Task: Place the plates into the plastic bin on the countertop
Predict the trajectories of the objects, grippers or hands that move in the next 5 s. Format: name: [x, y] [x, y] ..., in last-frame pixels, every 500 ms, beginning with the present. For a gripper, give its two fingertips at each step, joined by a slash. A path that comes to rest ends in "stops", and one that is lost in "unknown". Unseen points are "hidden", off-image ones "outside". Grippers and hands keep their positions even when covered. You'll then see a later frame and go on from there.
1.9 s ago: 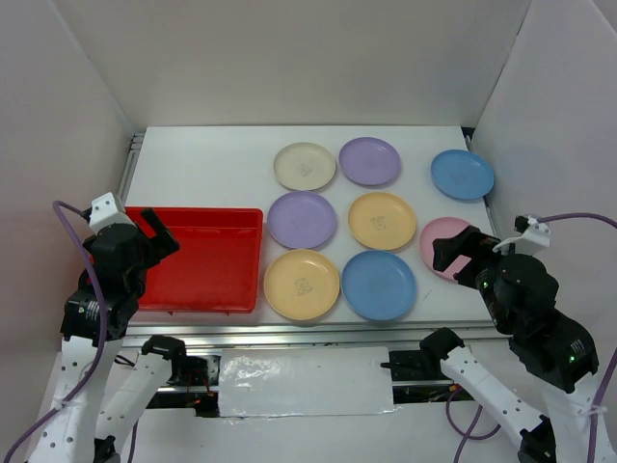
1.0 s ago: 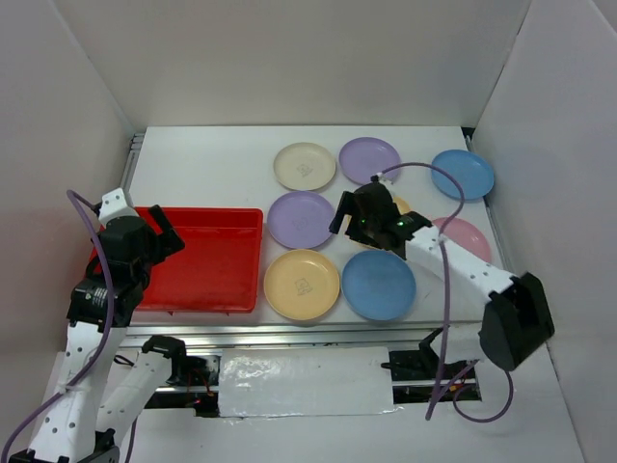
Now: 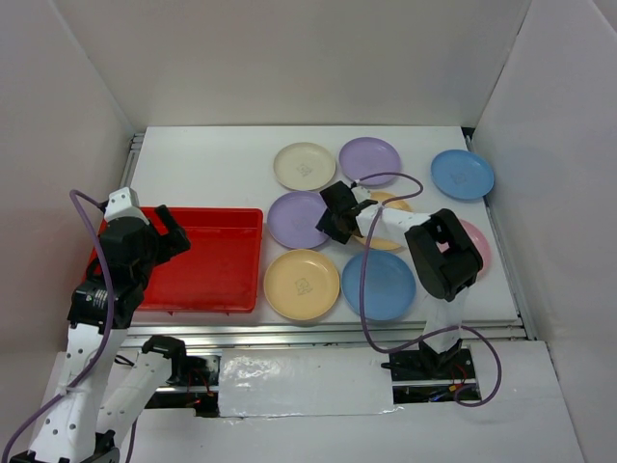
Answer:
purple plate: [301, 219] [303, 216] [307, 200] [261, 211] [250, 216] [203, 245] [200, 252] stops
yellow plate: [302, 285] [302, 285] [302, 285] [302, 285] [302, 285] [302, 285] [302, 285] [302, 285] [290, 276] [294, 256] [271, 245]
robot's left gripper: [149, 243]/[183, 229] [149, 243]/[184, 229] [163, 241]/[197, 229] [205, 222]/[232, 215] [213, 219]/[213, 219] [155, 269]/[155, 269] [172, 279]/[188, 257] [150, 253]/[174, 227] [150, 260]/[177, 237] [168, 255]/[196, 238] [205, 245]/[231, 236]
robot's right gripper: [322, 229]/[335, 236] [333, 228]/[333, 228] [342, 211]/[342, 211] [300, 213]/[300, 213] [282, 212]/[311, 217] [329, 227]/[359, 236] [326, 249]/[356, 251] [312, 259]/[333, 255] [321, 264]/[322, 264] [338, 249]/[338, 249] [313, 233]/[313, 233]

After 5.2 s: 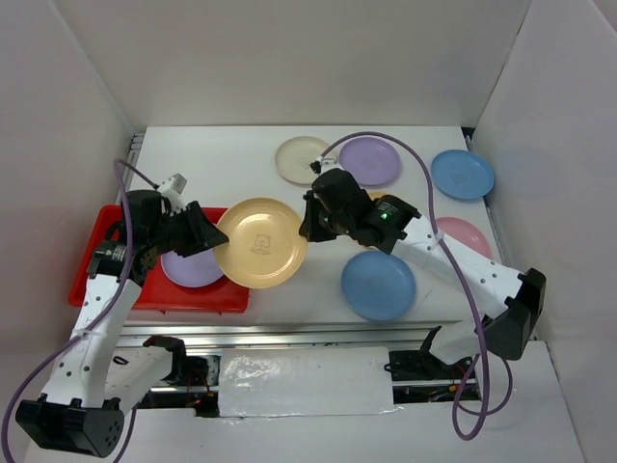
yellow plate: [260, 242] [206, 229] [186, 241] [196, 253] stops
blue plate: [379, 286] [379, 286] [379, 286] [379, 286] [379, 286] [378, 284] [363, 272] [266, 211] [190, 224] [191, 226] [191, 237]
robot's left gripper: [215, 240]/[226, 237] [178, 238]/[178, 238] [154, 264]/[165, 248] [194, 249]/[217, 232] [312, 256]/[343, 260] [334, 269]/[347, 271] [336, 271]/[336, 271] [209, 215]/[209, 215] [161, 250]/[161, 250] [157, 249]/[157, 249] [148, 270]/[169, 245]
robot's right gripper: [303, 231]/[303, 231] [304, 233]/[336, 233] [338, 245]/[370, 248] [361, 238]/[392, 245] [387, 236]/[418, 245] [389, 239]/[420, 248] [390, 239]/[422, 248] [382, 240]/[413, 248] [373, 242]/[405, 249] [370, 243]/[402, 249] [367, 242]/[399, 248]

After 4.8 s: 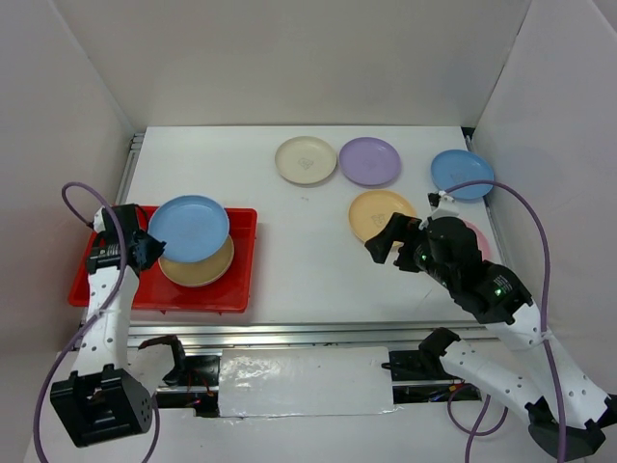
blue plate: [189, 229] [194, 246] [196, 253] [196, 253] [196, 253] [196, 253] [196, 253] [196, 253] [196, 253] hidden hidden
yellow plate: [383, 218] [383, 218] [383, 218] [383, 218] [346, 211] [261, 190] [211, 218] [192, 244] [195, 252] stops
robot's left gripper: [157, 252]/[158, 251] [162, 252]/[187, 228] [316, 227]/[347, 226] [335, 218]/[362, 214] [329, 225]/[329, 225] [204, 210]/[204, 210] [156, 255]/[156, 255] [152, 267]/[171, 242] [252, 246]/[285, 240] [294, 260]/[327, 262] [307, 255]/[338, 259]
robot's right gripper: [368, 242]/[399, 248] [368, 240]/[400, 247] [399, 227]/[428, 244] [396, 235]/[427, 249] [397, 237]/[428, 250] [381, 234]/[410, 246] [370, 232]/[399, 243] [367, 232]/[395, 242] [407, 220]/[433, 240] [422, 234]/[444, 257] [426, 224]/[447, 250]

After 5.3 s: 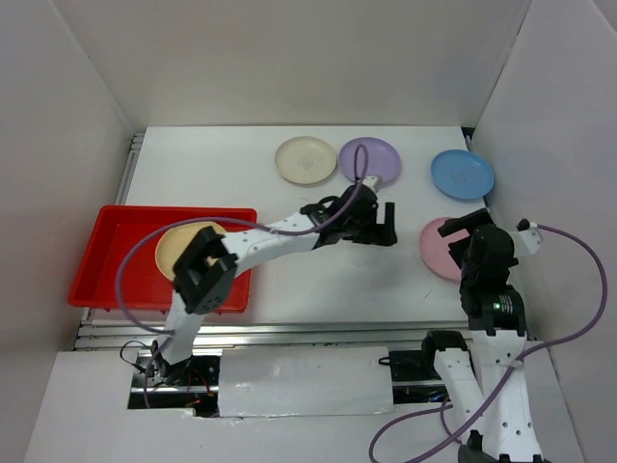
pink plate: [455, 249] [455, 249] [455, 249] [435, 254] [327, 239] [203, 217] [185, 239] [195, 250] stops
robot's left gripper: [367, 237]/[396, 240] [408, 240]/[431, 242] [409, 240]/[422, 241] [417, 247]/[417, 247] [295, 190]/[295, 190] [159, 252]/[159, 252] [155, 264]/[157, 260] [142, 261]/[166, 234] [181, 255]/[212, 242] [186, 253]/[218, 242] [186, 252]/[218, 242]
robot's right gripper: [450, 221]/[469, 250] [451, 231]/[470, 261] [448, 230]/[468, 258] [445, 231]/[467, 258] [427, 230]/[448, 254] [409, 225]/[430, 247] [401, 223]/[423, 244] [388, 202]/[410, 223] [390, 173]/[406, 195] [386, 168]/[396, 182] [393, 188]/[393, 188]

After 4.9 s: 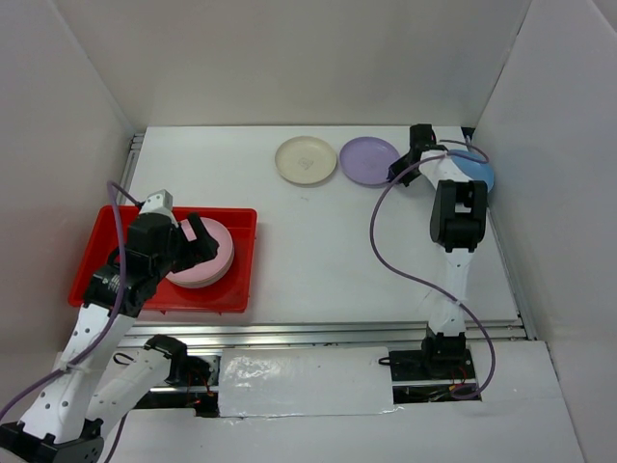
purple plate: [369, 161] [366, 167] [313, 216] [288, 222] [204, 231] [194, 247] stops
cream plate: [306, 160] [306, 160] [306, 160] [306, 160] [306, 160] [306, 160] [306, 160] [306, 160] [313, 179] [285, 226] [261, 232]
robot's left gripper: [184, 253]/[216, 242] [234, 223]/[265, 218] [278, 205]/[290, 204] [243, 209]/[243, 209] [149, 247]/[149, 247] [139, 256]/[161, 229] [185, 253]/[214, 240] [182, 247]/[213, 236] [182, 241]/[215, 232] [210, 223]/[239, 218] [228, 229]/[228, 229]
robot's right gripper: [389, 181]/[389, 181] [395, 186]/[395, 186] [347, 222]/[347, 222] [343, 217]/[372, 227] [349, 223]/[377, 232] [339, 223]/[366, 232] [316, 186]/[338, 203] [323, 164]/[332, 175] [346, 188]/[346, 188] [322, 228]/[322, 228] [304, 228]/[304, 228]

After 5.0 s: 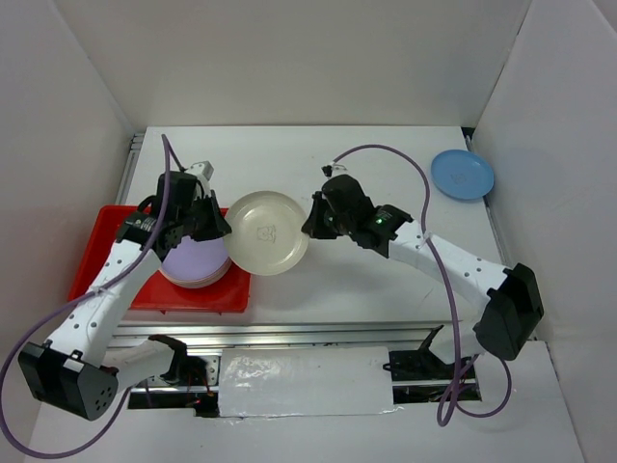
cream plate: [266, 232] [196, 232] [189, 242] stops
blue plate: [463, 175] [463, 175] [463, 175] [463, 175] [463, 175] [463, 175] [459, 171] [417, 176] [296, 201] [255, 219] [224, 225]
robot's left gripper: [228, 228]/[228, 228] [153, 242]/[153, 242] [153, 256]/[159, 249] [154, 245]/[182, 228] [211, 232]/[241, 231] [212, 238]/[241, 238] [211, 237]/[240, 239] [202, 235]/[231, 233] [207, 232]/[234, 233] [205, 234]/[230, 232] [198, 234]/[198, 234]
robot's right gripper: [304, 228]/[304, 228] [335, 215]/[362, 225] [344, 223]/[370, 233] [400, 203]/[421, 225] [447, 199]/[452, 227] [456, 184]/[451, 210] [453, 186]/[451, 197] [439, 193]/[439, 193] [327, 208]/[327, 208] [291, 225]/[291, 225] [270, 232]/[298, 233]

